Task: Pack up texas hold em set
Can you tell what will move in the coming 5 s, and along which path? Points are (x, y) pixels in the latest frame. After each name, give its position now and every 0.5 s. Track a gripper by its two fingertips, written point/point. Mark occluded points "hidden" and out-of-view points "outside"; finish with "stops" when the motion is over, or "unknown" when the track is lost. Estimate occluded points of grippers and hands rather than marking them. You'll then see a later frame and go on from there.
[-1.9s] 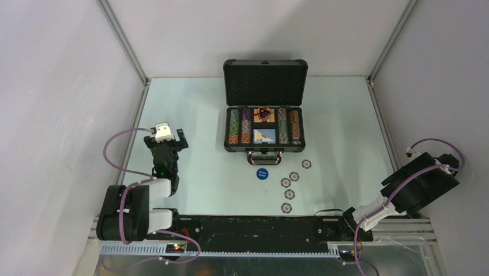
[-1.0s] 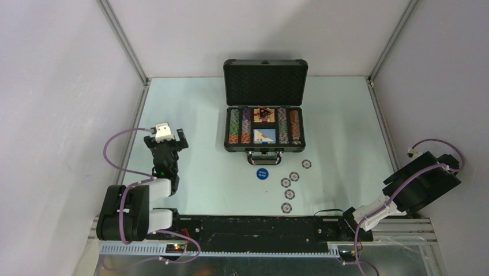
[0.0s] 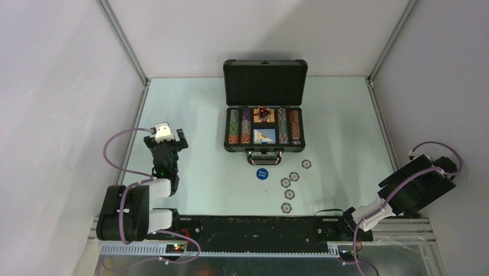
robot's right gripper: (415, 197)/(420, 197) (415, 192)/(422, 193) (403, 180)/(409, 181) (403, 183)/(409, 184) (406, 189)/(412, 190) (407, 193)/(413, 193) (410, 195)/(415, 195) (411, 196)/(416, 196) (415, 197)/(419, 198) stops

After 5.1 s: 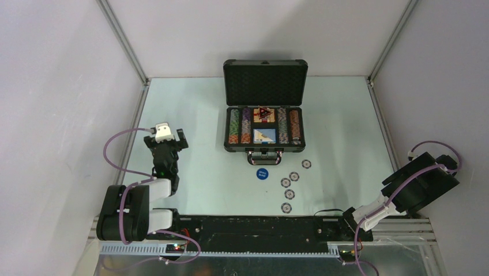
orange round button: hidden hidden hidden hidden (290, 117) (283, 121) (271, 128) (267, 133) stops
robot's right gripper: (417, 199)/(418, 199) (416, 200)/(416, 200) (421, 188)/(421, 188) (385, 107)/(385, 107) (306, 105)/(306, 105) (284, 121)/(284, 121) (272, 129)/(272, 129) (270, 131)/(270, 131) (269, 129)/(273, 131) (275, 124)/(281, 127) (293, 109)/(304, 108)

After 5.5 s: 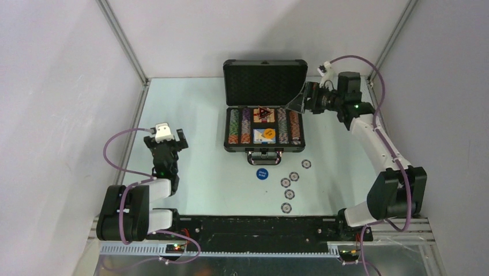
robot's left gripper: (158, 136)/(179, 131) (158, 136)/(179, 131) (158, 136)/(179, 131) (158, 136)/(179, 131) (158, 136)/(179, 131) (158, 136)/(179, 131) (158, 136)/(179, 131) (157, 131)/(179, 126) (150, 135)/(171, 125) (162, 142)/(182, 132) (182, 142)/(200, 134)
robot's right gripper: (287, 106)/(301, 106) (241, 128)/(253, 123) (216, 148)/(230, 143) (221, 155)/(242, 152) (245, 162)/(267, 159) (261, 170)/(277, 166) (262, 169)/(279, 168) (259, 172)/(274, 172) (255, 174)/(270, 172) stops

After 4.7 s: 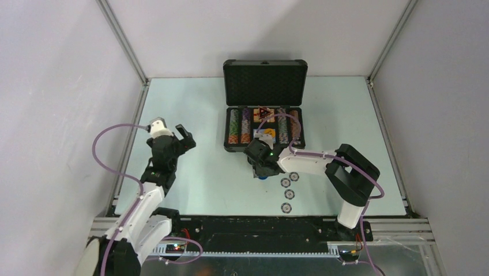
blue small blind button: (262, 174) (257, 175) (257, 175) (257, 175) (257, 175) (256, 175) (258, 176) hidden (327, 165) stops
robot's left gripper: (171, 142)/(190, 134) (183, 141)/(200, 133) (183, 141)/(201, 133) (184, 141)/(201, 133) (184, 141)/(201, 133) (184, 141)/(201, 133) (184, 141)/(202, 133) (184, 141)/(202, 133) (186, 142)/(203, 134) stops
robot's right gripper: (258, 174)/(268, 173) (260, 174)/(268, 173) (256, 161)/(270, 159) (249, 177)/(265, 173) (250, 176)/(262, 172) (250, 176)/(260, 173) (253, 174)/(262, 172) (260, 160)/(268, 158) (304, 148)/(316, 151) (324, 156)/(337, 164) (323, 159)/(335, 167)

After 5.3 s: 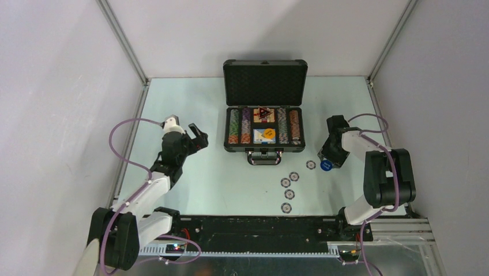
blue small blind button: (326, 165) (307, 152) (287, 139) (269, 129) (267, 130) stops
robot's right gripper: (323, 160)/(333, 166) (324, 161)/(333, 166) (309, 138)/(318, 142) (265, 125)/(275, 126) (259, 128)/(273, 128) (303, 138)/(317, 142) (306, 160)/(320, 165) (305, 161)/(317, 165) (307, 162)/(317, 166) stops

